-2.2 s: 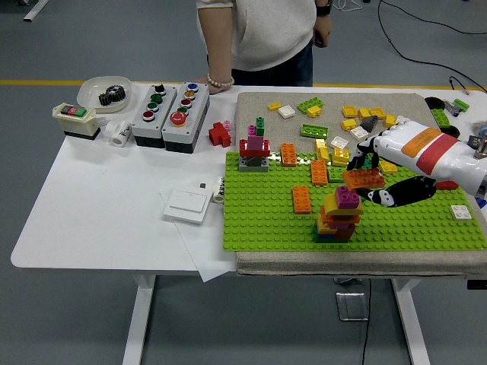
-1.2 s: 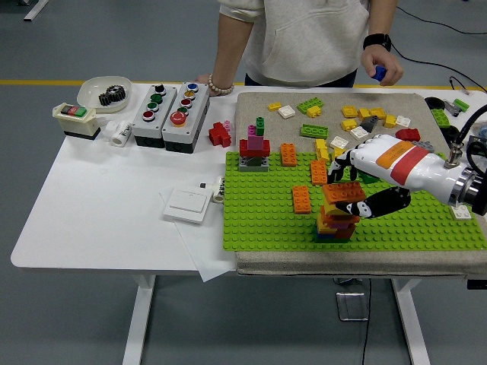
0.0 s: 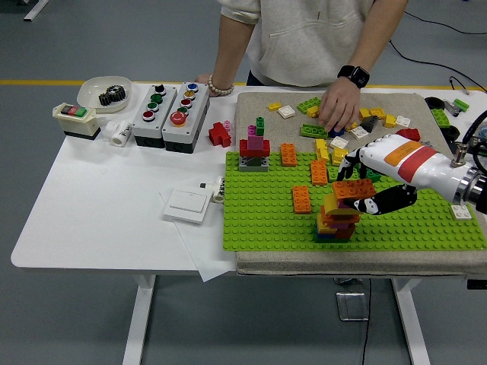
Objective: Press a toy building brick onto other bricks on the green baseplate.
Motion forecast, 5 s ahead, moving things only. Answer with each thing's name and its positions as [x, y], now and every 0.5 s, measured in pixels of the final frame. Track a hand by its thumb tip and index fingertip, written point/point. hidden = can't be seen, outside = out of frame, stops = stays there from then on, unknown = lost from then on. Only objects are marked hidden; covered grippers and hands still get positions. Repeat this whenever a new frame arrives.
lime green flat brick: [314, 132] [305, 129] [303, 135] stops
robot hand: [343, 202]/[338, 179] [340, 202]/[334, 179] [339, 202]/[334, 180] [340, 204]/[335, 181] [340, 203]/[335, 180] [339, 204]/[335, 179] [339, 204]/[334, 177] [340, 203]/[334, 176] [340, 204]/[334, 177] [343, 188]/[336, 150] [359, 183]/[355, 145]
human hand on the right: [320, 118]/[326, 131] [316, 122]/[320, 132] [334, 129]/[350, 142] [332, 133]/[352, 148] [332, 133]/[352, 148] [332, 133]/[352, 148] [332, 133]/[352, 148] [332, 133]/[352, 149] [332, 133]/[353, 151] [332, 134]/[354, 154] [332, 134]/[354, 155]

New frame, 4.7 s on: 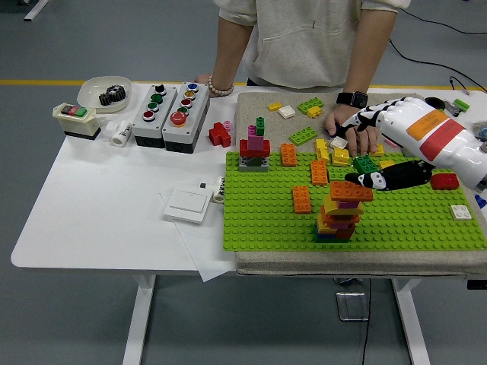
robot hand: [345, 177]/[339, 132] [368, 186]/[366, 154] [376, 191]/[374, 161] [365, 195]/[363, 167] [354, 208]/[349, 180] [345, 219]/[338, 193] [345, 223]/[338, 198] stops
human hand on the right: [332, 134]/[354, 155] [332, 134]/[354, 155] [332, 134]/[354, 155] [332, 134]/[354, 155] [332, 134]/[354, 155] [332, 134]/[354, 155] [332, 134]/[354, 155] [332, 134]/[354, 155] [332, 134]/[354, 155] [331, 128]/[354, 153] [349, 157]/[381, 173]

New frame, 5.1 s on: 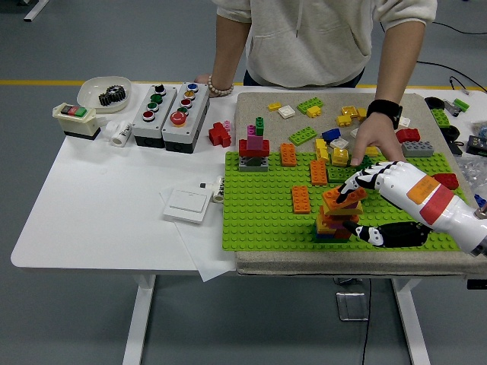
orange flat brick: [344, 197] [345, 298] [333, 347] [313, 327] [312, 322] stops
robot hand: [343, 224]/[337, 201] [342, 225]/[337, 203] [360, 195]/[357, 172] [388, 147]/[388, 123] outside outside outside outside outside outside outside
human hand on the left: [210, 91]/[195, 82] [210, 91]/[195, 82] [210, 91]/[195, 82] [210, 91]/[195, 82] [209, 91]/[193, 82] [169, 65]/[154, 63] [112, 27]/[100, 33] outside outside outside outside
human hand on the right: [354, 164]/[388, 178] [354, 176]/[376, 209] [355, 187]/[372, 232] [352, 191]/[379, 234] [336, 151]/[363, 181] [277, 83]/[288, 93] [129, 74]/[135, 73] outside outside outside outside

